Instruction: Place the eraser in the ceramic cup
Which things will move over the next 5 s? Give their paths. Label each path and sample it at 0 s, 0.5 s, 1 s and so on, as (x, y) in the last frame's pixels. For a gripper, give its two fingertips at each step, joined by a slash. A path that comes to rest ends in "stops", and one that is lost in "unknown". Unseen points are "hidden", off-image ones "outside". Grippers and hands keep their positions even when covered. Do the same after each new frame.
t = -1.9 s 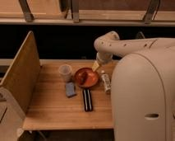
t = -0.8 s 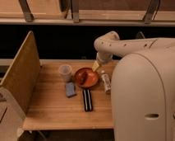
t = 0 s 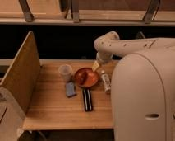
robot's right gripper: (94, 72)/(109, 63) (97, 74)/(113, 68) (101, 83)/(117, 78) (100, 84)/(116, 79) (92, 96)/(107, 88) (90, 98)/(104, 90) (82, 100)/(95, 92) (78, 101)/(91, 93) (80, 100)/(90, 94) (84, 98)/(87, 96) (84, 97)/(85, 96)

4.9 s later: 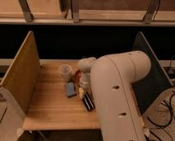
black eraser with white stripes: (87, 101) (85, 100) (83, 89) (84, 79) (86, 73) (83, 70) (77, 62) (67, 60) (63, 60) (63, 61) (64, 62)
robot's right gripper: (84, 97)/(85, 96) (82, 95)/(82, 95) (80, 88)/(81, 87) (81, 75)/(81, 74) (83, 70)/(84, 69) (83, 69)/(84, 69) (77, 60)/(78, 59) (63, 56)/(64, 55) (58, 56)/(59, 55) (58, 56)/(59, 55) (61, 58)/(61, 57)

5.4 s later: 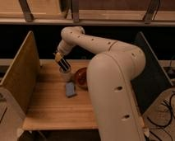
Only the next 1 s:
robot's right gripper: (59, 58)/(59, 58) (57, 60)/(58, 60) (55, 63)/(60, 55)

